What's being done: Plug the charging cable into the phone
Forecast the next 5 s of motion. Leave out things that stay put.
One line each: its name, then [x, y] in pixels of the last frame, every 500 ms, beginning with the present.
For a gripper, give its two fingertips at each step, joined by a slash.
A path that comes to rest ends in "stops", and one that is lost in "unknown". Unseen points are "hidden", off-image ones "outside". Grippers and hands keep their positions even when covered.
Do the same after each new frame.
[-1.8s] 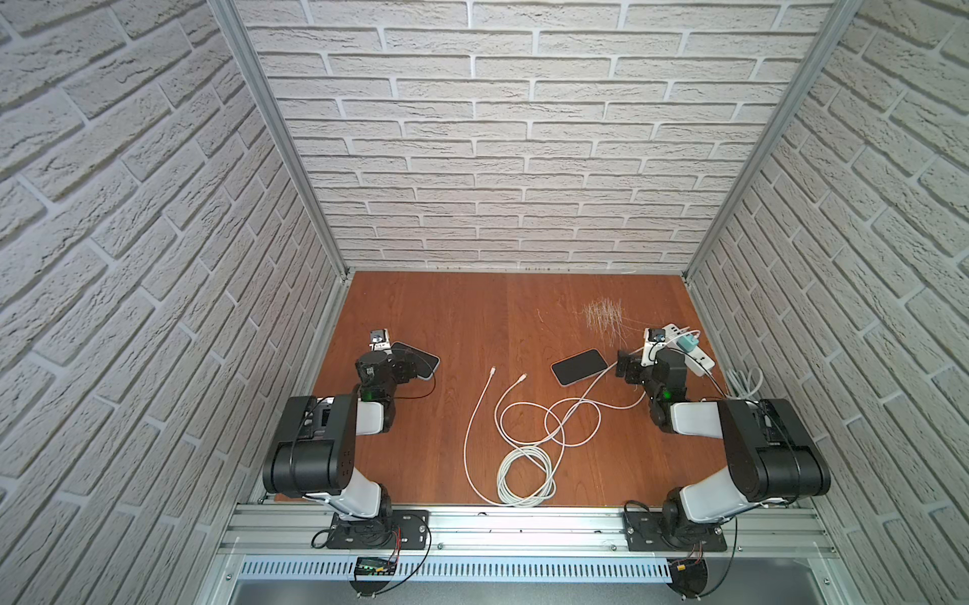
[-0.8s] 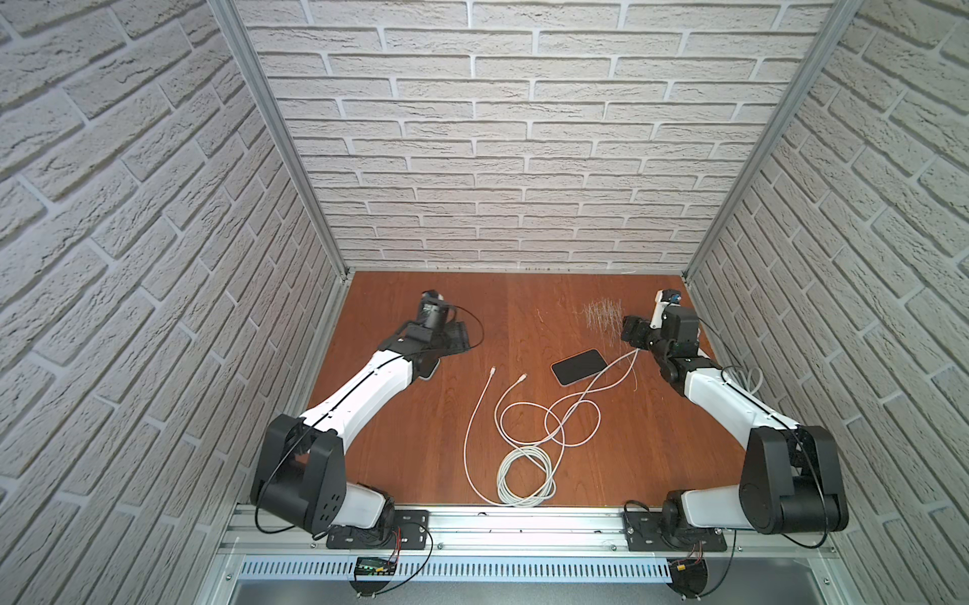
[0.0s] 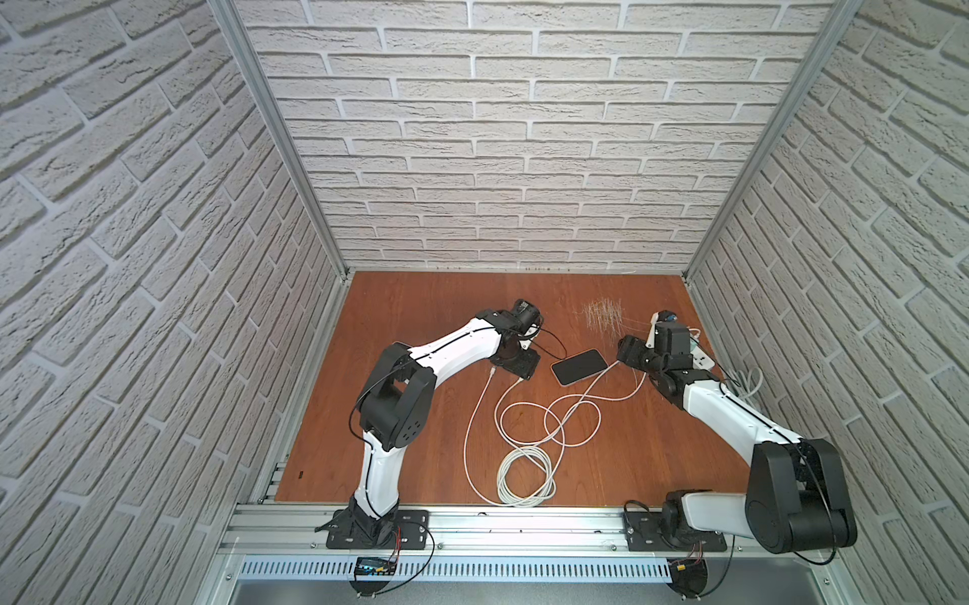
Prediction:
robot's left gripper: [512, 362]/[532, 371] [517, 360]/[535, 370] [503, 387]/[515, 393] [509, 389]/[510, 389] [513, 382]/[514, 383] [514, 363]/[516, 364] [517, 361]/[518, 362] stops
robot's right gripper: [620, 342]/[647, 352] [621, 343]/[648, 353] [621, 343]/[648, 353] [623, 343]/[650, 353] [642, 338]/[675, 351] [614, 340]/[634, 350] [549, 358]/[558, 359] [525, 352]/[531, 353] stops

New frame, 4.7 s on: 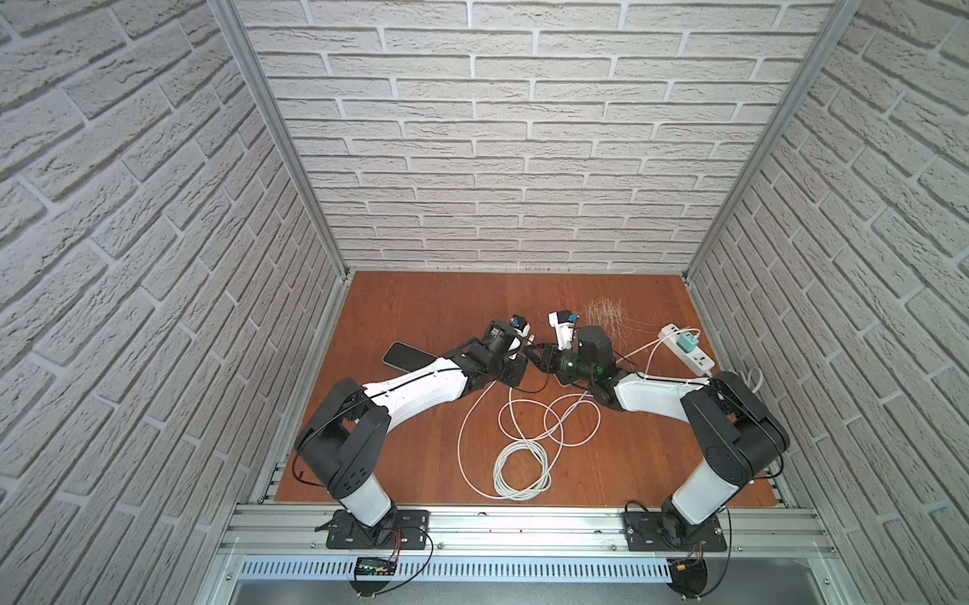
robot's left gripper: [522, 361]/[523, 362] [522, 361]/[524, 362] [522, 361]/[523, 362] [522, 361]/[524, 362] [523, 361]/[524, 362] [517, 359]/[530, 364] [497, 347]/[520, 354] [526, 336]/[548, 346] [553, 348]/[574, 367] [563, 356]/[581, 380] [565, 354]/[581, 379]
robot's right gripper: [522, 349]/[526, 349] [524, 347]/[525, 348] [527, 347]/[530, 347] [527, 345]/[529, 346] [527, 345]/[529, 346] [529, 348]/[531, 348] [549, 355]/[551, 355] [584, 371]/[586, 372] stops

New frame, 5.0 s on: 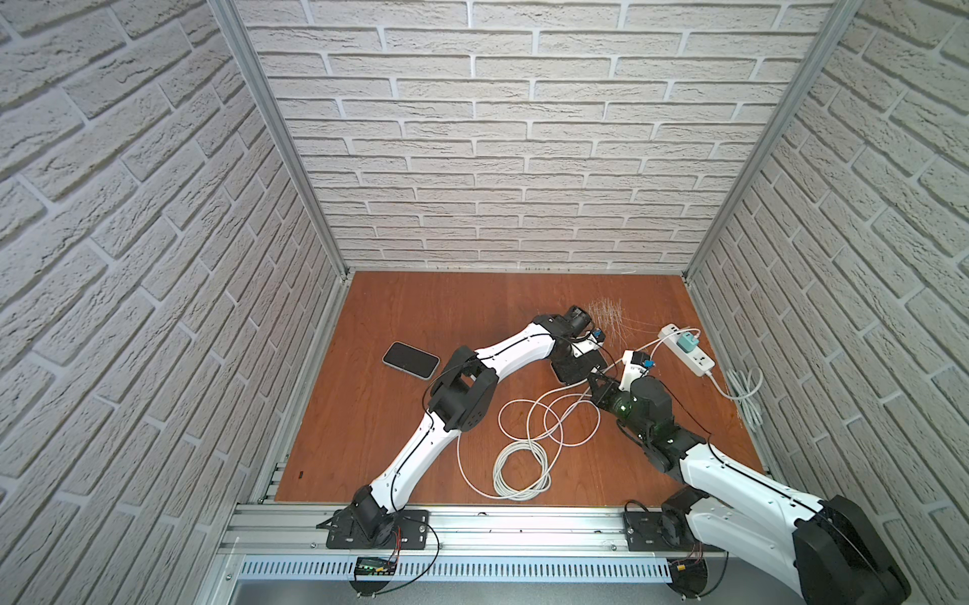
black smartphone: [578, 368] [578, 366] [553, 357] [530, 316] [512, 312] stops
white charging cable: [574, 404] [574, 404] [572, 404] [563, 402] [556, 401] stops
robot's left gripper: [566, 354]/[581, 379] [569, 357]/[581, 378] [537, 353]/[556, 367] [512, 320]/[538, 322] [496, 320]/[522, 318] stops
robot's right gripper: [588, 375]/[590, 376] [588, 375]/[590, 376] [585, 377]/[587, 378] [548, 366]/[549, 367] [525, 364]/[526, 364] [519, 367]/[520, 367] [514, 367]/[515, 367] [511, 366]/[512, 365] [509, 361]/[511, 361] [511, 357]/[512, 357] [510, 353]/[512, 353]

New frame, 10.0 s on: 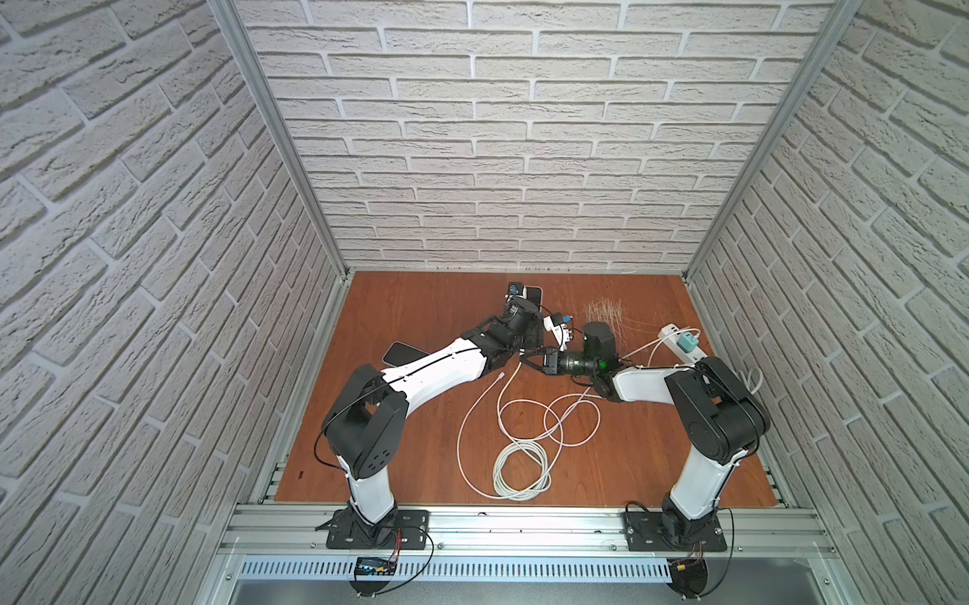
robot's right gripper: [522, 357]/[522, 357] [522, 359]/[523, 360] [526, 362]/[526, 362] [527, 360]/[528, 360] [529, 361]/[530, 361] [530, 362]/[531, 362] [530, 362]/[531, 362] [532, 362]/[533, 362] [532, 361]/[533, 362] [540, 355]/[547, 354] [555, 356]/[566, 355]

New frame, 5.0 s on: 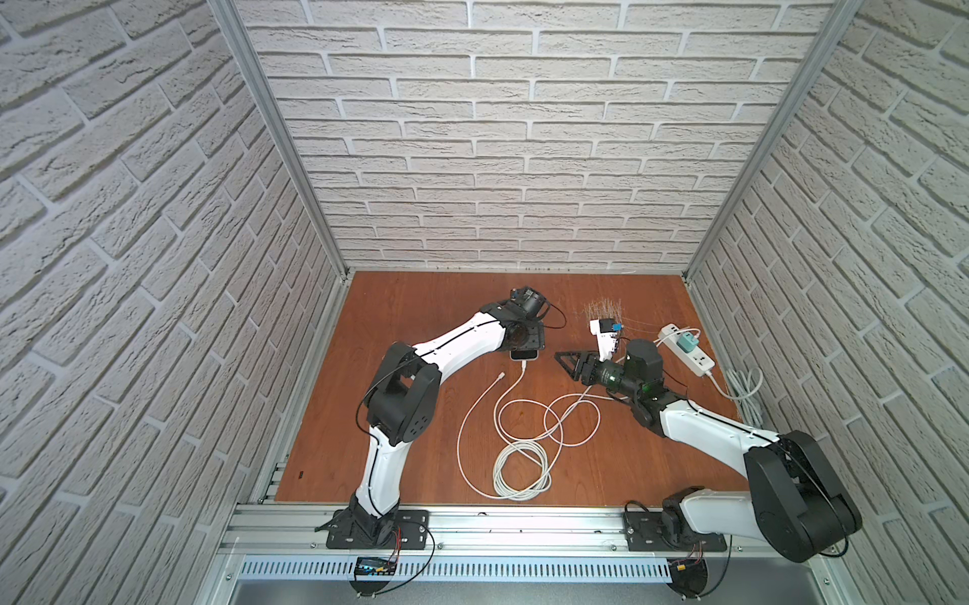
robot's left gripper: [513, 340]/[539, 339] [513, 341]/[538, 338] [507, 343]/[531, 341] [504, 342]/[534, 338] [492, 326]/[521, 324] [469, 391]/[495, 394] [474, 396]/[498, 399] [471, 400]/[492, 401] [475, 399]/[492, 400] [483, 394]/[485, 394] [477, 395]/[478, 395]

